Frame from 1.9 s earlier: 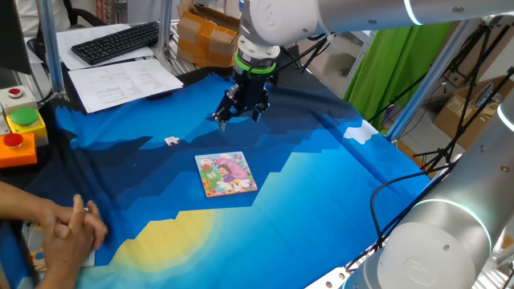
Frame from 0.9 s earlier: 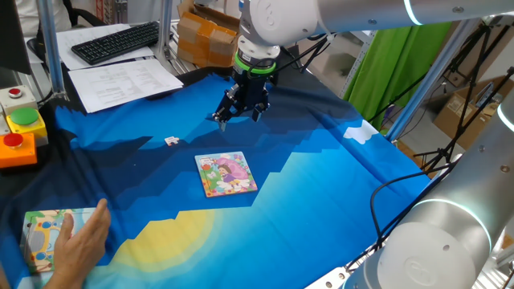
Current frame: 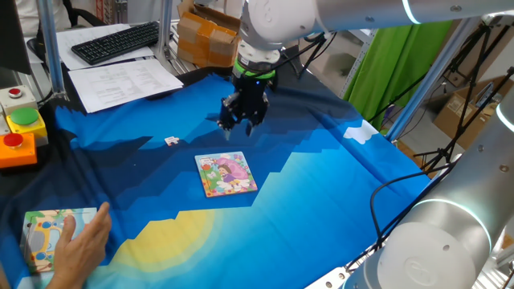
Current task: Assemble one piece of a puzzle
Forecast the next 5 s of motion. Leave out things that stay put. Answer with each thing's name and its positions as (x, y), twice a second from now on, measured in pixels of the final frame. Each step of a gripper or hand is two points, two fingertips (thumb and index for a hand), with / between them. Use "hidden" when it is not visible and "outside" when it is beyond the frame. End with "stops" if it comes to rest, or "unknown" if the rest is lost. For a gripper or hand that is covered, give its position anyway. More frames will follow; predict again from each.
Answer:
hand on the right: (70, 217)/(106, 204) (73, 218)/(106, 207) (80, 219)/(108, 210) stops
gripper: (224, 137)/(248, 134) (233, 144)/(238, 144) (235, 148)/(235, 148) (236, 153)/(236, 153) (239, 162)/(239, 162) (239, 164)/(239, 164) (242, 168)/(242, 168) (240, 165)/(240, 165) (220, 150)/(220, 150) (217, 143)/(217, 143) (216, 147)/(216, 147)

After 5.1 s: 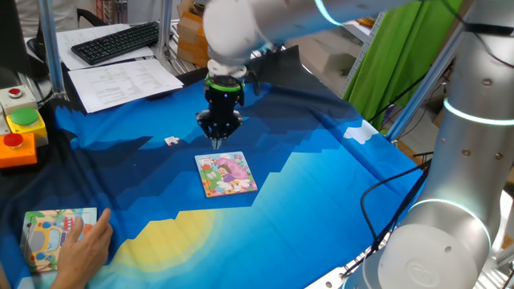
hand on the right: (79, 219)/(107, 210) (79, 219)/(107, 210) (79, 219)/(107, 211) (79, 219)/(107, 211) (80, 220)/(108, 211) (80, 220)/(108, 211) (80, 220)/(106, 212) (73, 219)/(95, 212) (56, 219)/(78, 205) (39, 218)/(61, 198) (41, 218)/(63, 199)
gripper: (214, 147)/(214, 147) (215, 148)/(215, 148) (214, 148)/(214, 148) (215, 148)/(215, 148) (214, 148)/(216, 148) (210, 147)/(217, 147) (198, 139)/(210, 140) (196, 137)/(209, 138) stops

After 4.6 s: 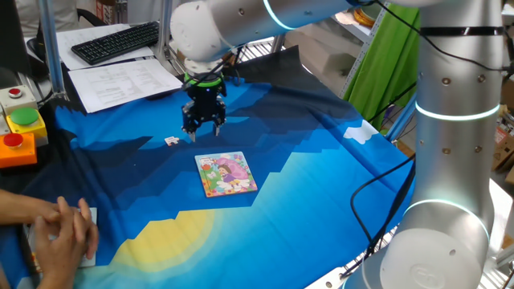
hand on the left: (61, 217)/(80, 241) (65, 219)/(81, 242) (68, 222)/(82, 243) stops
gripper: (194, 140)/(213, 135) (193, 139)/(211, 135) (184, 138)/(203, 135) (175, 139)/(194, 136) (166, 141)/(185, 138) (162, 142)/(181, 139) (162, 144)/(181, 141) stops

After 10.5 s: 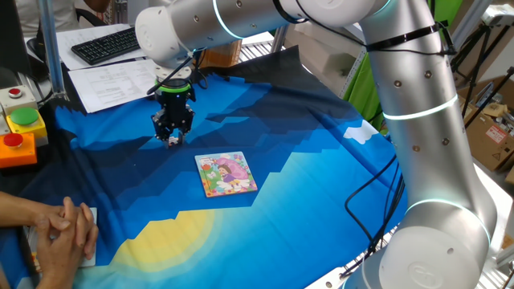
small white and pink puzzle piece: (173, 140) (174, 139) (175, 137) (179, 135) (195, 134) (206, 138) (210, 145) stops
gripper: (167, 147)/(179, 143) (168, 147)/(179, 143) (170, 146)/(177, 144) (173, 141)/(180, 139) (189, 140)/(197, 137) (203, 143)/(210, 141) (206, 152)/(214, 149) (204, 152)/(212, 150) stops

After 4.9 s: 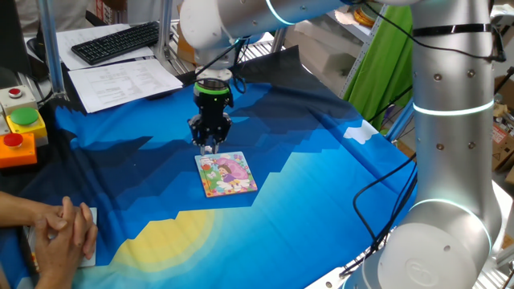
small white and pink puzzle piece: (209, 149) (210, 152) (209, 156) (208, 158) stops
gripper: (204, 154)/(212, 153) (205, 158)/(213, 157) (204, 162)/(212, 161) (203, 164)/(211, 163) (203, 165)/(212, 164) stops

